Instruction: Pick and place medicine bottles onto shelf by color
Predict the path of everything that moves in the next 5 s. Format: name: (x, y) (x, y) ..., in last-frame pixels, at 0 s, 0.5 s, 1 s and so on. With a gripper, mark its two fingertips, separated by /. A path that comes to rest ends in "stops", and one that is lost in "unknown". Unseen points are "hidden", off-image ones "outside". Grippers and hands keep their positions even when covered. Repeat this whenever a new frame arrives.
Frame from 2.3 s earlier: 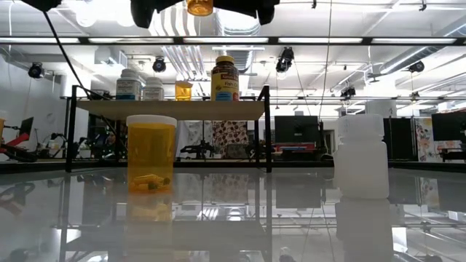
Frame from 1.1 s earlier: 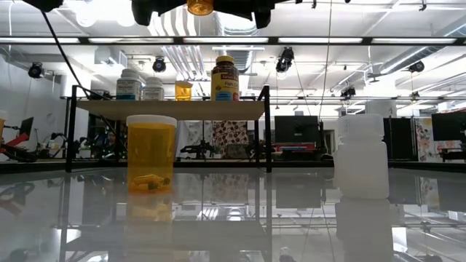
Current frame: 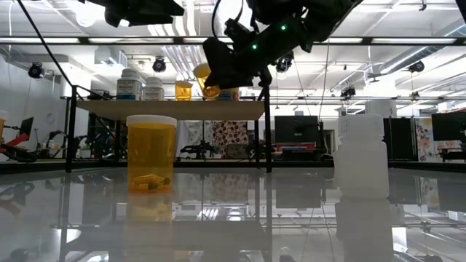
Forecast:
orange pill bottle: (207, 81) (211, 87) (216, 87) stops
orange pill bottle: (1, 131) (1, 131) (1, 131) (1, 131) (1, 131) (1, 131) (1, 131) (1, 131) (17, 118) (104, 61) (159, 64)
robot's left gripper: (173, 19)/(182, 12) (173, 21)/(183, 14) (173, 21)/(183, 14) (177, 18)/(185, 9) (179, 10)/outside outside outside outside outside (96, 59)/(77, 41) (164, 64)/(165, 59)
robot's right gripper: (209, 84)/(218, 86) (213, 92)/(222, 92) (212, 93)/(224, 94) (223, 79)/(238, 82) (274, 46)/(279, 52) (291, 41)/(291, 50) stops

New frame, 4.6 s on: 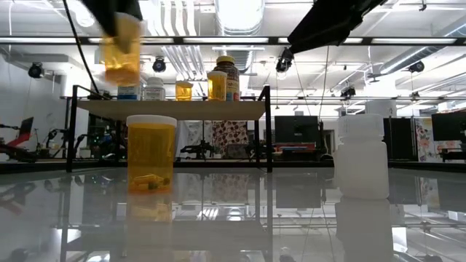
orange pill bottle: (122, 49) (160, 71) (160, 87) stops
fish oil bottle with yellow cap: (226, 80) (226, 80) (226, 80) (226, 80) (226, 80) (226, 80) (226, 80) (226, 80) (226, 81) (230, 83) (236, 85)
robot's left gripper: (124, 51)/(112, 37) (163, 70)/(165, 67) (157, 87)/(158, 86) (157, 87)/(158, 86) (157, 85)/(158, 84) (157, 62)/(158, 59) (187, 1)/outside outside outside stops
robot's right gripper: (290, 41)/(290, 50) (290, 41)/(290, 50) (289, 42)/(290, 51) (289, 42)/(290, 51) (290, 44)/(291, 53) (278, 5)/(279, 13) outside (222, 26)/(222, 26) (221, 53)/(221, 53) (226, 60)/(226, 60) (232, 63)/(232, 63)

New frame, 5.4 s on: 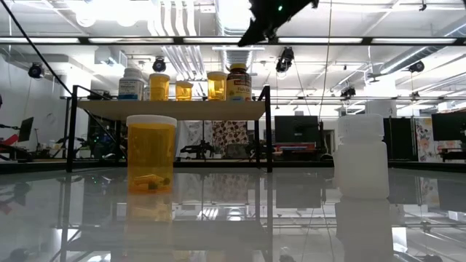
orange pill bottle with capsules: (151, 154) (151, 154) (151, 154) (151, 154) (151, 154) (151, 144) (152, 91) (165, 15) (142, 40) (140, 64) (137, 87)
robot's left gripper: outside outside (179, 44)/(170, 23) (162, 106)/(139, 93) (163, 128)/(142, 120) (163, 138)/(149, 136) (164, 72)/(156, 61) (164, 12)/(168, 5) (140, 36)/(147, 35) (135, 70)/(142, 70) (130, 88)/(138, 89)
robot's right gripper: (237, 43)/(237, 43) (269, 6)/(269, 6) (311, 8)/(311, 8) (317, 11)/(317, 11) (318, 12)/(318, 12) (316, 14)/(316, 14) (317, 16)/(317, 16) stops

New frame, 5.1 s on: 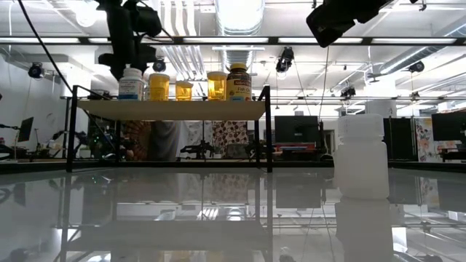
robot's left gripper: (128, 91)/(136, 92) (124, 95)/(132, 96) (123, 89)/(133, 90) (129, 54)/(139, 52) outside outside outside outside outside outside outside
robot's right gripper: (315, 18)/(315, 18) (315, 18)/(315, 18) (315, 18)/(315, 18) (318, 42)/(318, 42) (333, 68)/(333, 68) (345, 72)/(339, 80) (376, 107)/(364, 112) (364, 136)/(356, 136) (364, 143)/(358, 142) (363, 133)/(357, 133) (312, 42)/(308, 47)

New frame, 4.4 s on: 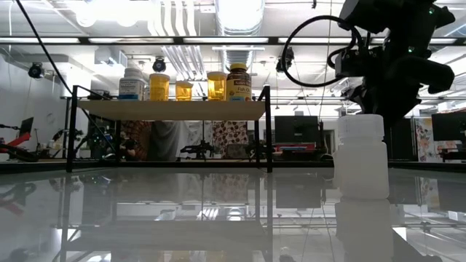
small light blue bottle: hidden (328, 69) (273, 32) (262, 56) (251, 81) (246, 91) stops
robot's right gripper: (366, 141)/(360, 141) (327, 58)/(323, 63) (273, 20)/(271, 23) (252, 45)/(251, 46) (245, 78)/(245, 79) (245, 82)/(245, 82) (245, 82)/(245, 83) (254, 56)/(253, 60) (285, 6)/(280, 13) (315, 11)/(309, 16) (327, 37)/(323, 40)

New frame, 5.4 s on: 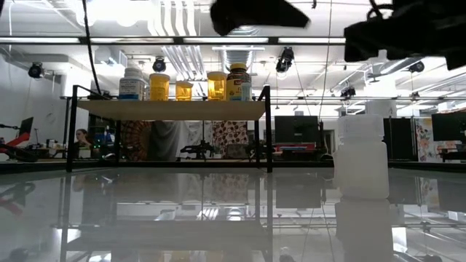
white plastic bottle: (362, 156) (362, 156) (362, 156) (364, 157) (359, 145) (289, 155) (240, 167) (236, 167) (239, 167) (235, 166) (228, 166)
robot's left gripper: (302, 20)/outside (339, 109)/(375, 98) (344, 124)/(378, 116) (354, 121)/(378, 114) (361, 119)/(376, 113) (333, 48)/(344, 38) (290, 33)/(297, 24) (226, 131)/(247, 125) (223, 160)/(250, 153) (221, 168)/(242, 164) (219, 172)/(230, 172)
robot's right gripper: (353, 25)/(346, 27) (365, 27)/(358, 28) (366, 32)/(359, 34) (366, 33)/(359, 35) (366, 35)/(359, 37) (366, 36)/(359, 38) (366, 41)/(360, 43) (367, 41)/(360, 43) (366, 45)/(359, 47) stops

